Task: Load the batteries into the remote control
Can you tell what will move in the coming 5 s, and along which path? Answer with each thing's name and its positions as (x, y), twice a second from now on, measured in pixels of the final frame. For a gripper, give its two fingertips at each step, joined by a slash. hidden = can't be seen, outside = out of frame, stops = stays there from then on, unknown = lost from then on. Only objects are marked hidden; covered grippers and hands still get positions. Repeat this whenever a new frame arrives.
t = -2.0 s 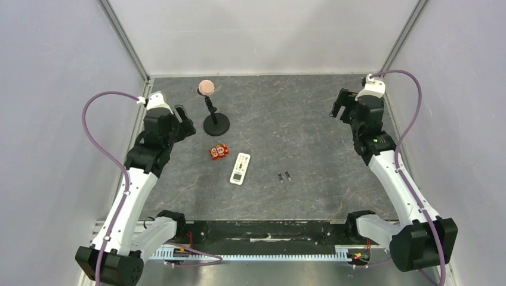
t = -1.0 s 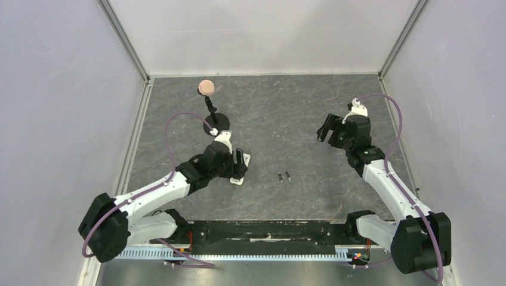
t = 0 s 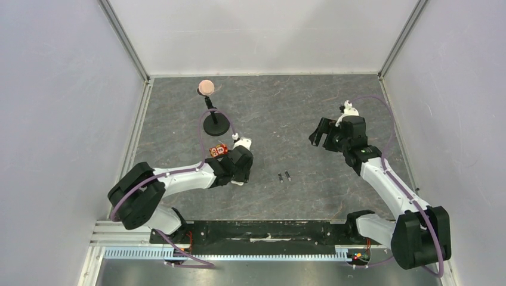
white remote control: (240, 168) (260, 155) (262, 153) (261, 155) (260, 154) (261, 152) (263, 148) (264, 147) (268, 143) (271, 146) (271, 145)
robot's left gripper: (237, 171)/(247, 174) (253, 158)/(262, 164) (257, 155)/(264, 163) (254, 155)/(261, 164) (249, 149)/(255, 167) (253, 147)/(256, 166) (254, 144)/(256, 150) (257, 143)/(259, 148) (266, 153)/(269, 156) (268, 159)/(269, 161) (270, 158)/(271, 161)
robot's right gripper: (309, 137)/(327, 141) (271, 143)/(285, 141) (261, 149)/(272, 152) (263, 149)/(265, 150) (263, 147)/(265, 150) (267, 145)/(269, 150) (266, 146)/(267, 151) (263, 139)/(269, 156) (277, 130)/(287, 129) (278, 154)/(281, 140) (278, 146)/(278, 144)

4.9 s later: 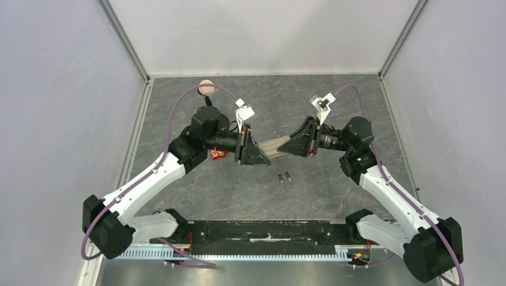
white remote control: (272, 147) (269, 138) (270, 133) (270, 134) (264, 137) (254, 150) (246, 176) stops
beige battery cover: (281, 145) (281, 137) (282, 133) (282, 134) (275, 137) (264, 150) (255, 176) stops
robot's left gripper: (270, 160)/(271, 162) (258, 140)/(262, 145) (258, 128)/(262, 130) (262, 129)/(263, 129) (256, 133)/(258, 134) (248, 150)/(250, 149) (241, 172)/(243, 171) stops
robot's right gripper: (278, 147)/(278, 145) (280, 131)/(279, 130) (280, 130)/(279, 129) (279, 131)/(278, 130) (282, 118)/(289, 118) (269, 151)/(278, 150) (260, 172)/(268, 172) (254, 177)/(259, 177) stops

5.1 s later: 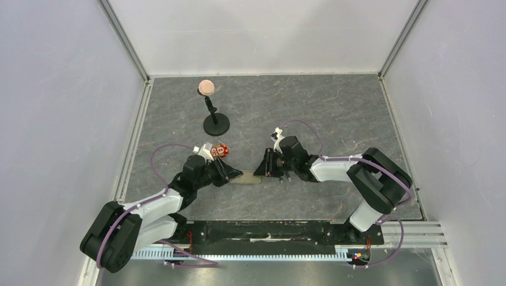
white remote control: (245, 177) (245, 177) (244, 177) (241, 176) (237, 175) (242, 174) (252, 172) (253, 174) (252, 172) (246, 158) (242, 157)
beige battery cover: (254, 178) (254, 178) (253, 177) (259, 178) (290, 191) (299, 196) stops
robot's left gripper: (239, 174)/(241, 173) (240, 173)/(242, 172) (240, 173)/(242, 171) (234, 170)/(236, 168) (231, 169)/(233, 168) (238, 168)/(240, 168) (251, 166)/(252, 167) (252, 169)/(252, 171) (252, 160)/(253, 165) (244, 142)/(246, 143) (241, 141)/(242, 141)
robot's right gripper: (255, 174)/(258, 174) (255, 175)/(257, 176) (254, 174)/(256, 176) (251, 167)/(252, 169) (250, 155)/(255, 155) (258, 172)/(267, 161) (263, 186)/(265, 170) (260, 191)/(258, 179) (252, 181)/(252, 179) (245, 165)/(245, 163) (246, 162)/(248, 156)

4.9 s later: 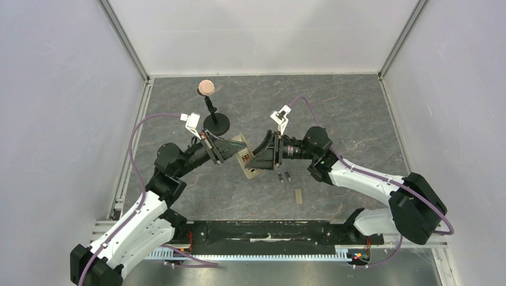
white remote control: (245, 156) (224, 160) stops
small dark battery: (288, 176) (288, 176) (288, 176) (288, 176) hidden (304, 171) (301, 166) hidden hidden hidden hidden
robot's left gripper: (243, 142)/(244, 142) (220, 145)/(223, 145) (218, 147)/(221, 147) (218, 147)/(221, 147) (217, 148)/(220, 147) (218, 148)/(221, 147) stops
robot's right gripper: (245, 165)/(245, 159) (269, 158)/(277, 156) (287, 171)/(295, 168) (285, 173)/(290, 171) (295, 170)/(295, 170) (307, 170)/(308, 170) (304, 148)/(316, 160) (297, 159)/(309, 147) (301, 168)/(302, 158) (301, 167)/(301, 164) (301, 166)/(301, 166)

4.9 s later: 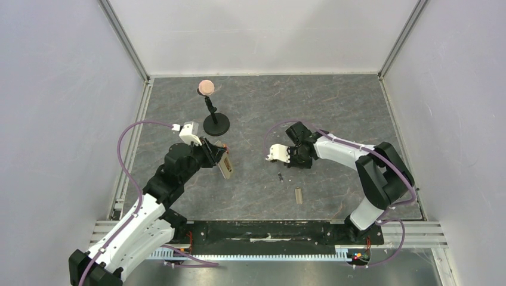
white remote control: (224, 160) (225, 160) (239, 155) (245, 153) (244, 152) (244, 152) (242, 154) (242, 154) (242, 154) (241, 153) (244, 145)
small dark battery: hidden hidden (262, 143) (249, 151) (249, 154) (249, 155) (248, 156) (247, 156) (247, 155) (246, 155) (247, 148)
robot's left gripper: (221, 148)/(224, 148) (222, 148)/(225, 148) (237, 141)/(240, 140) (243, 138)/(245, 136) (243, 136)/(246, 135) (243, 136)/(245, 135) (241, 140)/(243, 139) (240, 141)/(243, 139) (240, 139)/(243, 138) (239, 138)/(242, 137) (240, 129)/(242, 129)
robot's right gripper: (301, 167)/(301, 166) (280, 151)/(281, 151) (262, 142)/(262, 142) (250, 149)/(250, 149) (248, 147)/(248, 147) (248, 147)/(249, 147) (246, 154)/(247, 153) (245, 155)/(248, 152) (246, 155)/(253, 150) (247, 145)/(266, 140) (248, 144)/(256, 157)

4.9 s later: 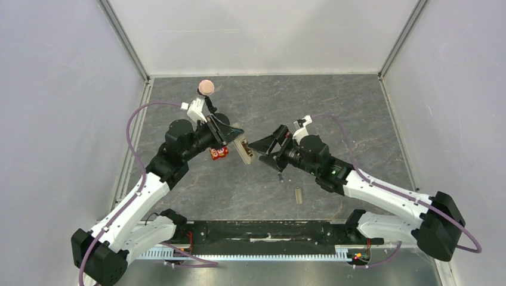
white remote control: (244, 145) (244, 142) (244, 140) (245, 142) (246, 143) (244, 143) (237, 144) (230, 144) (229, 146) (231, 147) (243, 149)
small dark battery: (247, 149) (248, 147) (248, 146) (249, 148) (250, 149) (248, 149) (242, 149) (236, 149) (234, 150) (236, 151) (247, 152)
small dark battery: (281, 178) (281, 178) (281, 178) (281, 178) (281, 178) (281, 178) (281, 178) (281, 178) hidden hidden (257, 141)
robot's left gripper: (240, 131)/(242, 130) (241, 126)/(243, 125) (242, 127)/(244, 127) (243, 129)/(244, 129) (243, 130)/(245, 130) (244, 128)/(246, 127) (233, 129)/(235, 128) (225, 131)/(228, 129) (224, 135)/(227, 133) (226, 136)/(228, 134) (239, 138)/(241, 137)
robot's right gripper: (249, 145)/(259, 156) (246, 137)/(250, 154) (244, 136)/(247, 154) (245, 141)/(247, 156) (246, 144)/(247, 157) (248, 143)/(248, 158) (263, 138)/(268, 150) (272, 168)/(286, 166) (282, 179)/(289, 176) (284, 177)/(284, 177) (268, 156)/(268, 156)

